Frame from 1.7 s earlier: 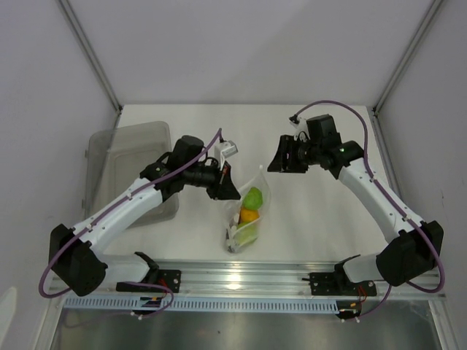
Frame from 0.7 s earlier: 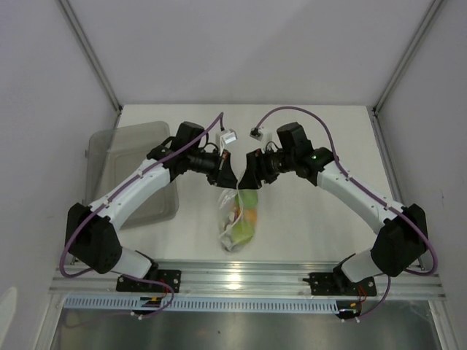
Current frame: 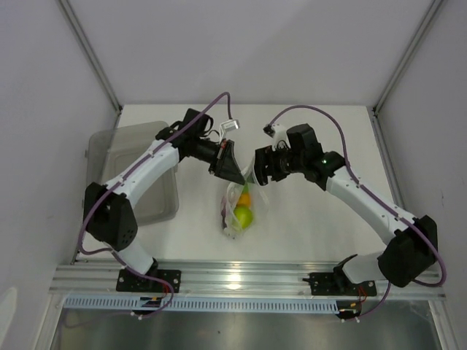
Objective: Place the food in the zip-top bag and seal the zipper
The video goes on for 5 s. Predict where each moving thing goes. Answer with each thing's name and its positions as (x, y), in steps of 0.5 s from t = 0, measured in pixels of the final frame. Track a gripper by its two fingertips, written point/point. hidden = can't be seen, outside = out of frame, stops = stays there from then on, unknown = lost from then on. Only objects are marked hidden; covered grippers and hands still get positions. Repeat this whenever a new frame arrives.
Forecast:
clear zip-top bag: (242, 201) (242, 202) (240, 206) (237, 210) (234, 210) (232, 209) stops
green pear: (242, 217) (242, 222) (241, 227) (238, 232) (237, 229) stops
orange fruit: (244, 201) (244, 205) (246, 211) (248, 217) (246, 214) stops
round green vegetable: (244, 188) (246, 189) (248, 194) (249, 202) (248, 200) (246, 199) stops
purple eggplant: (227, 211) (232, 215) (233, 220) (232, 228) (230, 228) stops
robot's left gripper: (245, 182)/(245, 182) (242, 186)/(242, 186) (245, 186)/(245, 186) (245, 192)/(245, 192) (241, 179)/(243, 181) (235, 185)/(239, 190) (233, 187)/(237, 194) (232, 191)/(237, 197) (229, 192)/(236, 200) stops
robot's right gripper: (249, 179)/(264, 173) (267, 184)/(283, 176) (259, 189)/(270, 180) (240, 197)/(255, 187) (240, 189)/(258, 185) (238, 189)/(256, 187) (237, 190)/(256, 188) (238, 191)/(256, 190) (233, 187)/(251, 188) (232, 189)/(251, 189) (230, 184)/(249, 186)

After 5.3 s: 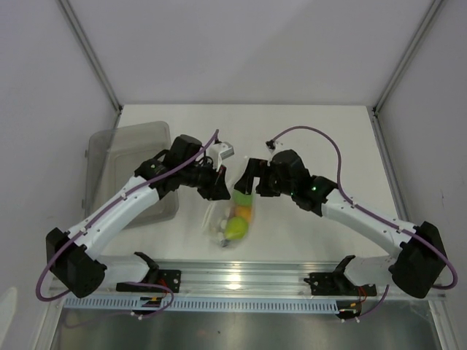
clear zip-top bag: (230, 208) (231, 206) (233, 207) (235, 213) (233, 217) (232, 219) (232, 217) (235, 213) (233, 218) stops
green pear: (236, 228) (232, 228) (230, 230) (231, 235) (229, 239) (229, 240) (230, 237) (232, 232) (227, 237) stops
orange fruit: (244, 213) (245, 214) (251, 221) (247, 223) (247, 228) (247, 230) (251, 227) (255, 227) (249, 233) stops
round green vegetable: (243, 197) (247, 196) (256, 203) (252, 207) (254, 212) (254, 213) (256, 210) (262, 212) (259, 217) stops
purple eggplant: (228, 228) (227, 226) (229, 223) (227, 231) (227, 232) (227, 233) (229, 229) (236, 222) (232, 227) stops
robot's left gripper: (230, 197)/(230, 197) (234, 197)/(234, 197) (237, 195)/(237, 195) (241, 203)/(241, 203) (239, 207)/(239, 207) (239, 208)/(239, 208) (239, 207)/(239, 207) (239, 191)/(242, 199) (245, 186)/(250, 203) (250, 181)/(256, 198) (251, 201)/(251, 201)
robot's right gripper: (236, 186)/(256, 187) (261, 183)/(280, 181) (254, 202)/(271, 195) (259, 203)/(277, 194) (260, 199)/(272, 188) (257, 198)/(264, 186) (258, 192)/(258, 192) (261, 199)/(261, 199) (262, 203)/(262, 203) (261, 201)/(261, 201) (262, 200)/(263, 199)

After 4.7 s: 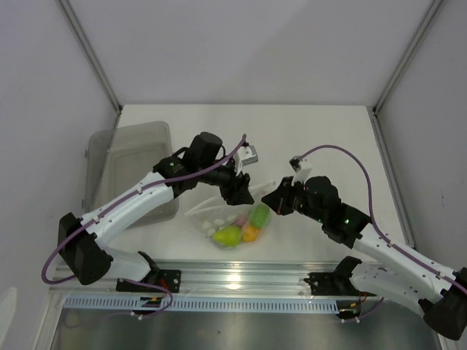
clear zip-top bag: (233, 217) (231, 220) (230, 222) (230, 224) (229, 223) (227, 225) (223, 230) stops
green pear: (228, 236) (224, 237) (222, 236) (222, 238) (222, 238) (220, 240) stops
orange fruit: (250, 232) (248, 234) (248, 237) (249, 240) (248, 239) (245, 240) stops
round green vegetable: (260, 216) (259, 219) (260, 223) (260, 226) (259, 225) (256, 226) (252, 228) (253, 226) stops
purple eggplant: (234, 225) (231, 228) (231, 229) (232, 231) (231, 232) (228, 233) stops
robot's left gripper: (250, 189)/(254, 202) (249, 206)/(249, 206) (246, 209)/(246, 209) (246, 212)/(246, 212) (247, 206)/(247, 212) (247, 183)/(251, 200) (254, 174)/(259, 191) (257, 182)/(263, 200) (258, 181)/(264, 200) (260, 184)/(265, 203) (260, 187)/(265, 201)
robot's right gripper: (262, 199)/(262, 199) (261, 198)/(276, 194) (266, 203)/(272, 195) (263, 207)/(264, 203) (259, 203)/(259, 203) (259, 210)/(259, 210) (257, 215)/(257, 215) (256, 212)/(256, 212) stops

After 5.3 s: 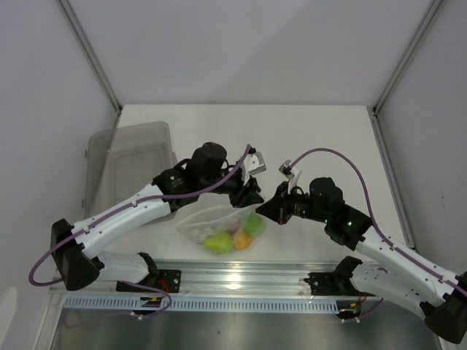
clear zip-top bag: (223, 228) (226, 228) (233, 231) (244, 235) (235, 230) (229, 233) (227, 234) (226, 234) (226, 233) (228, 231) (229, 229)
green pear: (219, 242) (222, 243) (230, 244) (243, 247) (234, 245) (227, 247) (225, 248) (224, 248) (223, 246) (224, 244) (225, 243)
orange fruit: (243, 239) (246, 239) (252, 237) (260, 233) (255, 235) (249, 241) (247, 242) (247, 243) (247, 243) (248, 241) (250, 239)
round green vegetable: (254, 225) (257, 224) (262, 222) (269, 219) (263, 218) (258, 225) (257, 226) (257, 227) (258, 228) (259, 227) (261, 224)
purple eggplant: (226, 233) (229, 234) (236, 234) (246, 236) (238, 233) (230, 236) (228, 238) (227, 238) (228, 237) (230, 235) (232, 233)
robot's left gripper: (262, 192)/(264, 200) (262, 198)/(263, 198) (263, 198)/(263, 198) (263, 198)/(263, 198) (264, 197)/(264, 197) (260, 205)/(260, 205) stops
robot's right gripper: (256, 210)/(256, 210) (260, 209)/(260, 209) (264, 206)/(264, 206) (270, 204)/(270, 204) (267, 203)/(275, 197) (269, 207)/(281, 197) (267, 214)/(273, 204) (264, 214)/(267, 206) (257, 213)/(258, 209) (253, 217)/(255, 213) (254, 209)/(254, 209)

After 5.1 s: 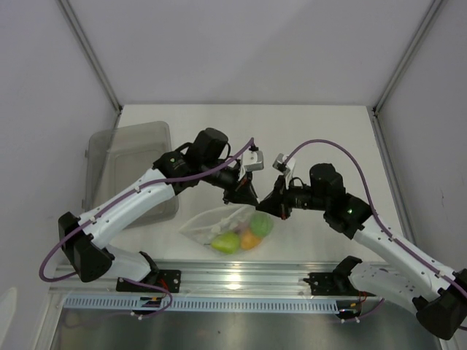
clear zip-top bag: (230, 228) (245, 221) (247, 218) (249, 216) (250, 214) (251, 213) (255, 212) (259, 212) (261, 211) (263, 209) (263, 206)
green pear: (225, 242) (240, 234) (242, 231) (242, 229) (241, 227) (241, 227) (244, 226) (247, 225) (247, 223) (249, 221) (250, 218)
orange fruit: (250, 238) (264, 230) (266, 228) (266, 227) (265, 228) (265, 229) (268, 229) (270, 228) (271, 227) (272, 226) (272, 223)
round green vegetable: (261, 224) (274, 215) (277, 214) (278, 213) (278, 214) (279, 216) (281, 216) (284, 216) (286, 215) (287, 214) (288, 211)
purple eggplant: (233, 233) (247, 224) (249, 221) (249, 221) (249, 220) (249, 220) (252, 220) (254, 219) (255, 219) (256, 218) (257, 215)
robot's left gripper: (258, 203)/(258, 203) (257, 199)/(257, 199) (255, 200)/(255, 200) (252, 200)/(252, 200) (249, 201)/(249, 201) (246, 202)/(246, 202) (244, 202)/(244, 202) (239, 202)/(239, 202) (233, 200)/(233, 201) (227, 200)/(228, 200) (217, 197)/(217, 197)
robot's right gripper: (256, 206)/(256, 206) (265, 195)/(265, 195) (268, 193)/(268, 193) (272, 190)/(272, 190) (276, 189)/(276, 189) (282, 189)/(282, 189) (287, 188)/(287, 188) (291, 186)/(291, 186) (293, 186)/(293, 186) (296, 185)/(296, 185) (299, 184)/(299, 184)

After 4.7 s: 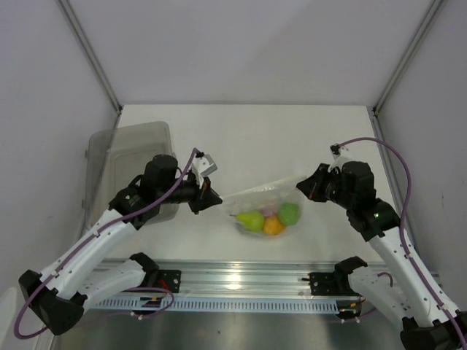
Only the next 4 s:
clear zip-top bag: (264, 208) (262, 205) (262, 207) (265, 208) (267, 189) (267, 177) (263, 176) stops
green pear: (251, 220) (248, 215) (246, 216) (247, 218) (258, 194) (262, 179) (259, 176) stops
orange fruit: (274, 225) (270, 220) (268, 222) (268, 227) (272, 211) (273, 198) (273, 191) (272, 185) (272, 185)
round green vegetable: (289, 214) (286, 209) (285, 212) (286, 217) (287, 201) (286, 187) (283, 178) (280, 171) (279, 171)
purple eggplant: (258, 217) (256, 212) (255, 214) (251, 221) (253, 207) (254, 197) (252, 194) stops
robot's left gripper: (221, 199)/(221, 199) (217, 197)/(217, 198) (217, 196)/(217, 196) (225, 188)/(225, 189) (240, 167)/(240, 167) (244, 139)/(252, 140) (221, 128)/(243, 131) (204, 147)/(227, 150) (205, 180)/(222, 184)
robot's right gripper: (298, 184)/(298, 184) (299, 184)/(299, 184) (297, 186)/(297, 186) (299, 187)/(299, 187) (301, 170)/(301, 170) (294, 147)/(295, 147) (291, 139)/(307, 143) (300, 163)/(324, 169) (292, 199)/(317, 203)

